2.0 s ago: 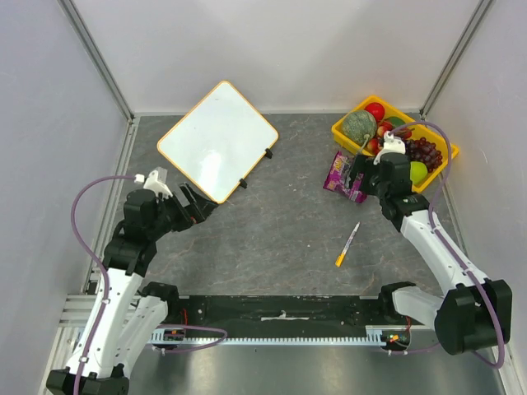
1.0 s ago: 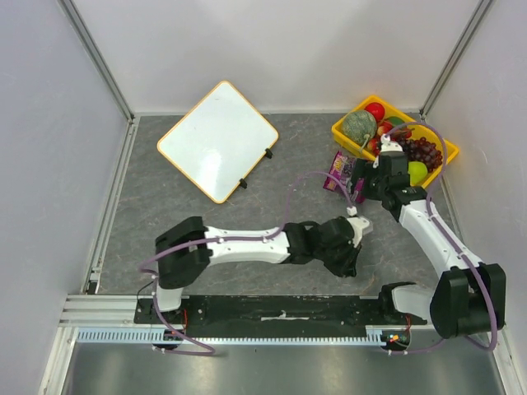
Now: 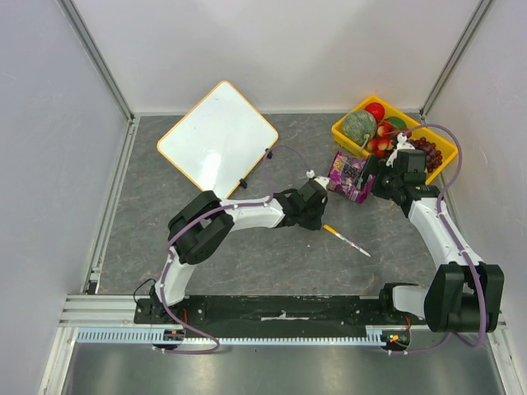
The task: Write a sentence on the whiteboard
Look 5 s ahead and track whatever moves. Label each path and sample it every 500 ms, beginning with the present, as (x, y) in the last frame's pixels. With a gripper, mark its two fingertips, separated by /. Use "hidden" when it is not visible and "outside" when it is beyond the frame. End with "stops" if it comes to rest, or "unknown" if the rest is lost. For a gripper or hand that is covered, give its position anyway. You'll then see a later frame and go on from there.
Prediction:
white marker with yellow cap: (347, 240) (347, 240) (347, 240) (347, 240) (329, 241) (312, 207) (308, 197) (300, 188) (283, 182) (282, 189) (284, 193)
robot's left gripper: (320, 226)/(320, 226) (331, 221)/(332, 221) (276, 195)/(298, 198) (243, 190)/(268, 192) (229, 191)/(255, 193) (275, 215)/(296, 219) (303, 213)/(315, 217) (301, 211)/(301, 211) (271, 207)/(271, 207) (278, 219)/(278, 219) (279, 221)/(279, 221)
robot's right gripper: (355, 182)/(379, 190) (349, 191)/(374, 197) (323, 221)/(343, 217) (326, 232)/(339, 228) (324, 226)/(324, 226) (310, 180)/(310, 180) (307, 166)/(307, 166) (298, 164)/(318, 166) (292, 173)/(302, 165) (278, 193)/(278, 186) (279, 197)/(279, 195)

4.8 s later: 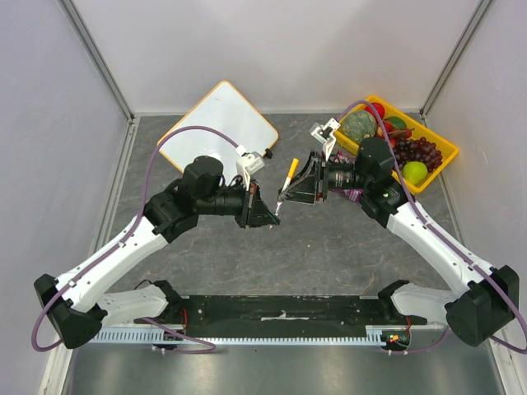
yellow-framed whiteboard: (218, 142) (218, 142) (218, 142) (218, 142) (218, 142) (219, 139) (220, 139) (238, 162) (257, 190) (266, 207) (267, 211)
white marker with yellow cap: (284, 193) (285, 193) (318, 168) (328, 177) (330, 179) (330, 181) (329, 184) (330, 186) (331, 188) (330, 190) (334, 194)
robot's left gripper: (279, 220)/(279, 220) (279, 221)/(279, 221) (254, 211)/(276, 216) (245, 210)/(269, 207) (237, 200)/(254, 195) (234, 190)/(244, 186) (232, 188)/(235, 187) (236, 215)/(240, 215) (252, 247)/(256, 246) (256, 266)/(260, 265) (257, 277)/(274, 277)
robot's right gripper: (279, 197)/(279, 192) (279, 196)/(279, 196) (314, 170)/(314, 170) (325, 178)/(325, 178) (326, 181)/(326, 181) (327, 183)/(327, 183) (326, 185)/(326, 185) (327, 187)/(327, 187) stops

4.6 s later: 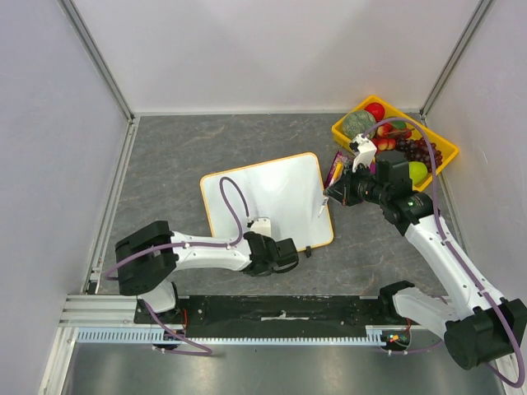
white marker with yellow cap: (330, 190) (336, 195) (341, 201) (347, 210) (343, 209) (337, 204) (326, 205) (315, 205) (308, 205) stops
robot's left gripper: (258, 268)/(262, 268) (258, 281)/(277, 282) (268, 264)/(296, 267) (259, 255)/(285, 259) (247, 232)/(270, 232) (238, 218)/(257, 216) (214, 210)/(231, 207) (203, 203)/(223, 203) (200, 205)/(220, 204) stops
robot's right gripper: (327, 191)/(327, 191) (328, 191)/(328, 191) (335, 191)/(335, 191) (342, 213)/(342, 213) (342, 213)/(342, 213) (333, 204)/(333, 204) (321, 204)/(321, 204) (310, 204)/(310, 204) (303, 205)/(303, 205) stops

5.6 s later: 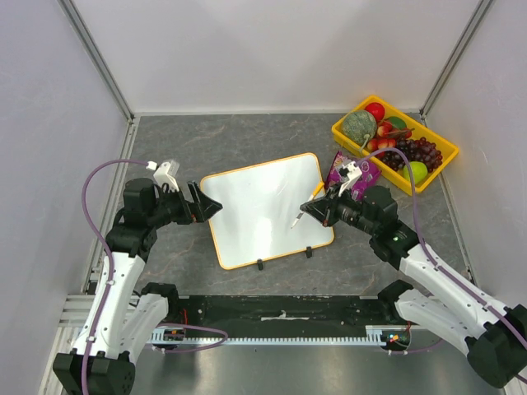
white marker with yellow cap: (307, 205) (308, 206) (306, 207) (298, 203) (281, 197) (262, 192) (262, 190) (266, 188) (270, 189) stops
robot's left gripper: (199, 206)/(220, 205) (200, 207)/(220, 205) (201, 208)/(221, 205) (207, 216)/(224, 211) (219, 212)/(231, 212) (220, 217)/(231, 218) (196, 206)/(213, 206) (230, 202)/(241, 212) (265, 208)/(270, 216) (264, 208)/(264, 208) (261, 216)/(261, 216)
robot's right gripper: (303, 205)/(303, 205) (304, 206)/(304, 206) (302, 207)/(302, 207) (296, 203)/(296, 203) (277, 199)/(277, 199) (257, 192)/(257, 192) (259, 190)/(259, 190) (261, 188)/(261, 188) (264, 192)/(264, 192) (259, 204)/(272, 189) (269, 214)/(272, 197)

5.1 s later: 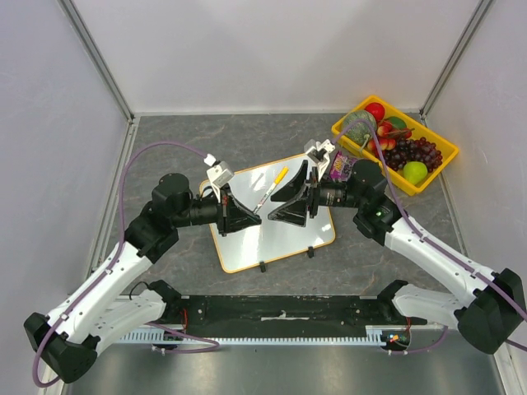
white marker with yellow cap: (269, 193) (271, 199) (272, 202) (277, 202) (288, 202) (291, 199) (285, 197) (271, 190) (262, 182) (258, 175) (255, 174)
robot's left gripper: (260, 219)/(260, 219) (260, 225)/(260, 225) (261, 229)/(261, 229) (258, 221)/(263, 237) (221, 202)/(242, 208) (194, 213)/(216, 205) (217, 213)/(228, 211) (225, 214)/(229, 214) stops
robot's right gripper: (269, 214)/(271, 198) (263, 207)/(263, 202) (262, 211)/(262, 209) (265, 213)/(265, 211) (284, 204)/(285, 202) (286, 202)/(288, 201) (280, 198)/(281, 197) (266, 194)/(268, 193) (251, 185)/(253, 183) (249, 175)/(251, 174) (246, 174)/(248, 173)

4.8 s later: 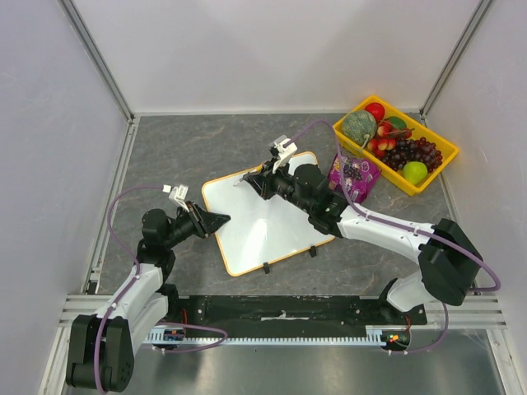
white marker with yellow cap: (255, 173) (255, 176) (257, 187) (257, 188) (256, 180) (256, 179) (258, 179) (260, 177) (262, 173) (261, 172) (263, 180)
robot's right gripper: (246, 175)/(248, 173) (247, 178)/(249, 177) (250, 190)/(251, 189) (250, 193)/(251, 192) (247, 180)/(248, 179) (248, 183)/(250, 182) (250, 182)/(252, 181) (254, 180)/(256, 179) (256, 172)/(258, 171) (253, 173)/(255, 172) (256, 184)/(258, 183)

